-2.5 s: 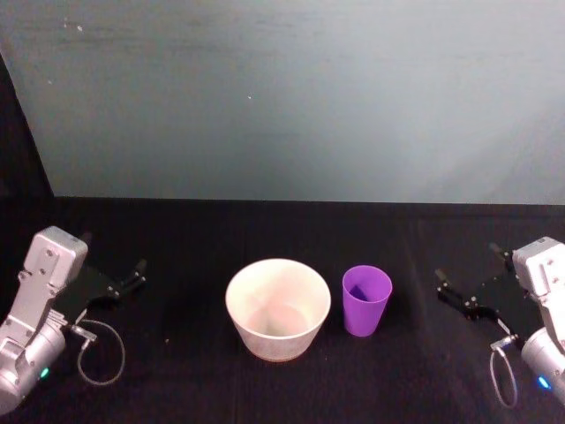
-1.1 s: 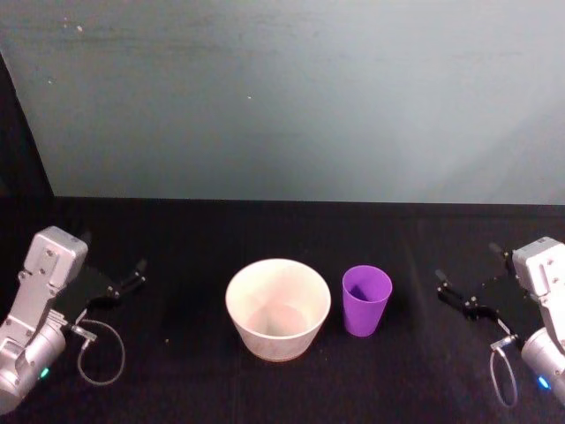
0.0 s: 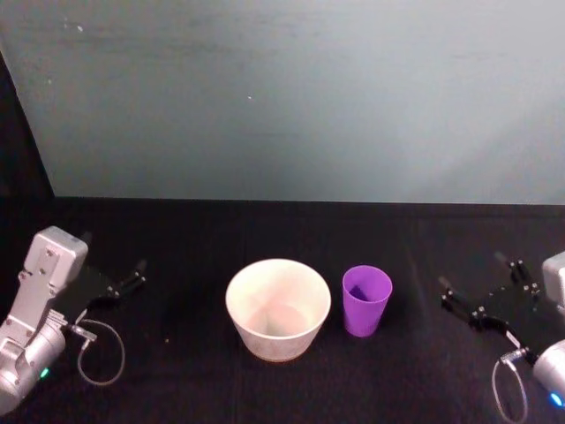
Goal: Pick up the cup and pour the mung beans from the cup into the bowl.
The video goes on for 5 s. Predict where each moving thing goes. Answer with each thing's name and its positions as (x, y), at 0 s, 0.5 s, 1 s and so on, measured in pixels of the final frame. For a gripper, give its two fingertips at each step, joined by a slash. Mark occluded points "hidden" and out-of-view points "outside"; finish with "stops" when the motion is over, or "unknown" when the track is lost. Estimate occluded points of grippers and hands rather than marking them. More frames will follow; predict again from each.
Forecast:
right gripper: (441, 279)/(498, 255) (422, 304)/(473, 280) (402, 321)/(450, 296) (384, 325)/(431, 299) (367, 323)/(413, 296) (352, 320)/(398, 292) (345, 310)/(391, 283) (339, 301)/(385, 275) (337, 296)/(382, 271) stops

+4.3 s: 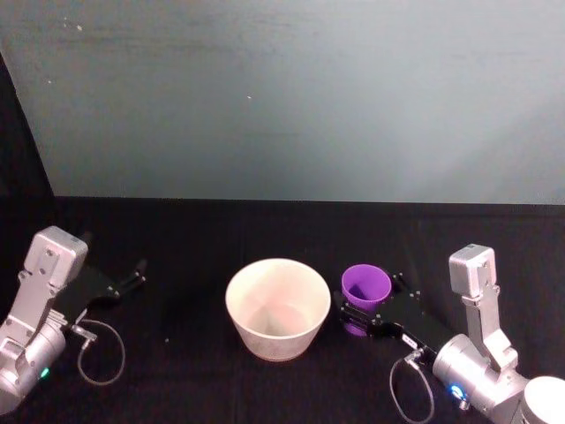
purple cup: (365, 299) (365, 299) (369, 294) (377, 284) (411, 238) (417, 215) (420, 206) stops
right gripper: (336, 296)/(380, 271) (337, 295)/(379, 273) (342, 291)/(383, 270) (350, 280)/(391, 260) (381, 233)/(426, 212) (388, 210)/(434, 189) (390, 201)/(437, 180) stops

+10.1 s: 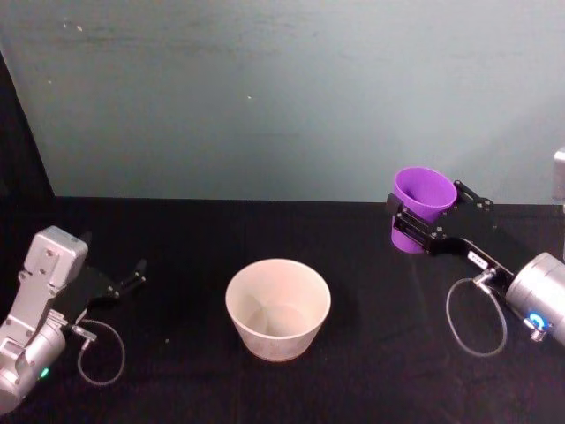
purple cup: (420, 208) (411, 200) (399, 192) (350, 204) (343, 220) (348, 232) (348, 240) (342, 241) (336, 243) stops
mung beans: hidden hidden hidden (360, 216) hidden hidden (345, 249) (335, 254) (325, 260) (313, 272) (299, 288)
right gripper: (389, 202)/(436, 181) (381, 195)/(427, 174) (370, 187)/(413, 167) (326, 215)/(365, 183) (322, 235)/(345, 195) (330, 250)/(343, 208) (335, 259)/(335, 215) (333, 260)/(324, 219) (331, 261)/(314, 224) (330, 263)/(310, 228) (331, 263)/(308, 229)

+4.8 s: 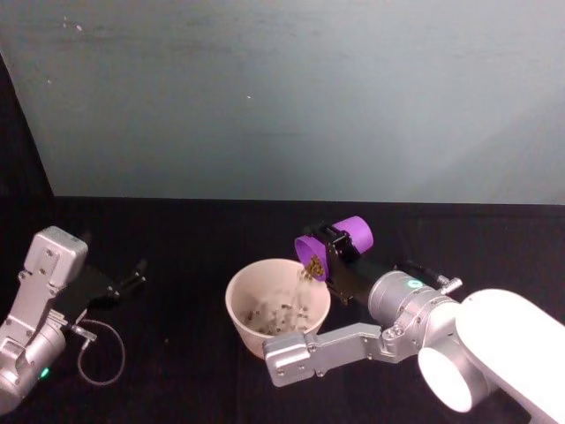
purple cup: (332, 246) (335, 241) (338, 236) (335, 234) (354, 224) (386, 205) (406, 218) (419, 228) (419, 229) (416, 250) (402, 268)
mung beans: (305, 281) (290, 299) (275, 317) stops
right gripper: (329, 264)/(308, 230) (333, 260)/(309, 228) (336, 256)/(309, 226) (334, 254)/(306, 223) (347, 245)/(328, 204) (363, 224)/(391, 179) (379, 228)/(417, 192) (389, 233)/(434, 203) (389, 233)/(434, 203) (387, 253)/(430, 226) (375, 267)/(416, 244)

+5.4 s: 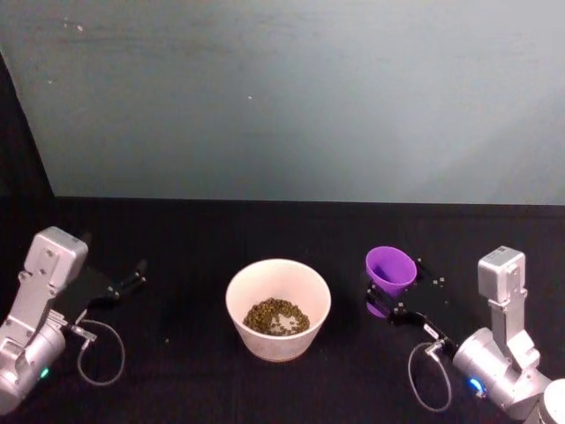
purple cup: (388, 281) (388, 284) (387, 287) (386, 291) stops
right gripper: (364, 276)/(403, 255) (363, 280)/(403, 259) (362, 283)/(402, 262) (361, 286)/(401, 266) (362, 286)/(402, 266) (357, 288)/(402, 262) (357, 286)/(402, 260) (366, 276)/(415, 249) (393, 277)/(447, 254) (424, 281)/(482, 262) (455, 284)/(517, 271)

